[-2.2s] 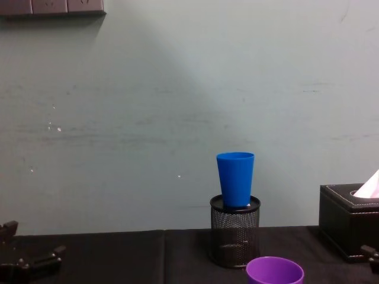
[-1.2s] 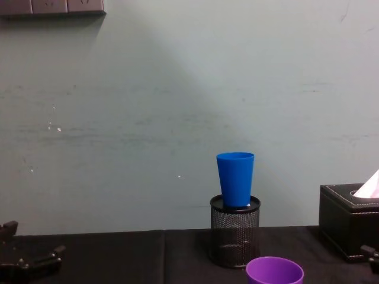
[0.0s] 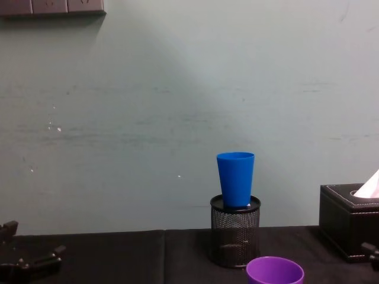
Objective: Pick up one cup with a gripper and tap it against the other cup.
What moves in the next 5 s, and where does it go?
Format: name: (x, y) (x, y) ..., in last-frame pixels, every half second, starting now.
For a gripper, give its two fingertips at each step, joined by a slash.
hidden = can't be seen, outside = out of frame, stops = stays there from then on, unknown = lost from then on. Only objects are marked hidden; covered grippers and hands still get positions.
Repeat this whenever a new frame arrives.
purple plastic cup: (275, 280) (275, 280) (275, 280) (275, 280) (275, 280) (275, 280) (275, 280) (274, 280) (275, 263) (269, 217) (268, 201)
robot's right gripper: (366, 248)/outside (369, 233)/outside (362, 278)/outside outside/(347, 275) outside/(308, 271) outside/(288, 265) outside/(286, 265) outside/(283, 267) (262, 258)/(284, 238) (255, 195)/(277, 179) (254, 185)/(277, 171)

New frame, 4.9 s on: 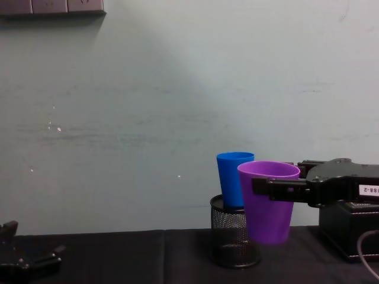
purple plastic cup: (268, 201) (269, 202) (269, 202) (269, 202) (269, 202) (269, 202) (269, 202) (269, 202) (268, 202) (263, 202) (255, 199)
robot's right gripper: (254, 185)/(277, 170) (255, 185)/(277, 171) (255, 186)/(277, 171) (254, 186)/(277, 171) (254, 186)/(277, 171) (254, 186)/(277, 171) (254, 186)/(277, 171) (254, 186)/(277, 171) (254, 188)/(276, 173) (250, 184)/(274, 175) (242, 183)/(266, 173)

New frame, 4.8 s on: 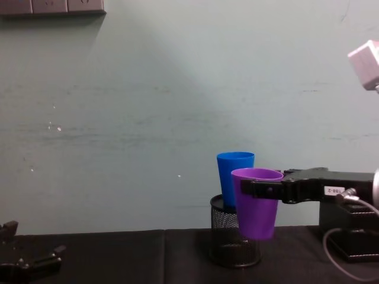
purple plastic cup: (257, 202) (252, 193) (247, 191) (247, 188) (247, 184) stops
robot's right gripper: (243, 185)/(266, 176) (238, 179)/(262, 170) (232, 175)/(256, 168) (232, 167)/(255, 160) stops

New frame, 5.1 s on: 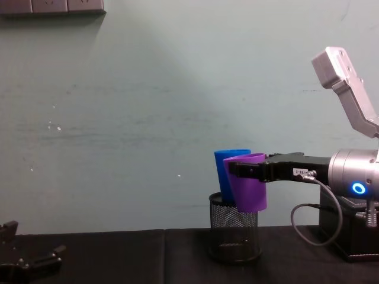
purple plastic cup: (248, 182) (248, 182) (248, 182) (248, 182) (247, 182) (245, 184) (249, 193) (261, 209) (271, 246) (271, 266) (269, 272)
robot's right gripper: (232, 167)/(255, 159) (232, 167)/(255, 159) (232, 167)/(255, 159) (232, 167)/(255, 159) (232, 167)/(255, 159) (230, 166)/(253, 160) (232, 173)/(255, 166) (247, 190)/(268, 179) (258, 233)/(274, 215) (260, 260)/(274, 241) (259, 270)/(273, 249)

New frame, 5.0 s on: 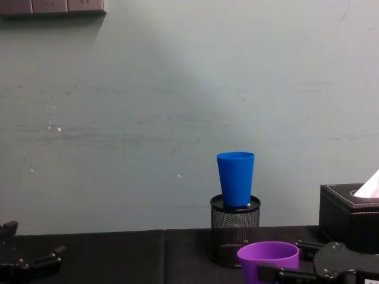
purple plastic cup: (269, 272) (269, 275) (271, 278) (277, 281) stops
robot's right gripper: (259, 270)/(273, 249) (259, 277)/(274, 256) (259, 279)/(274, 257) (258, 283)/(278, 254) (257, 283)/(277, 254) (250, 237)/(273, 209) (276, 179)/(315, 169) (305, 202)/(350, 193) (308, 210)/(353, 199) stops

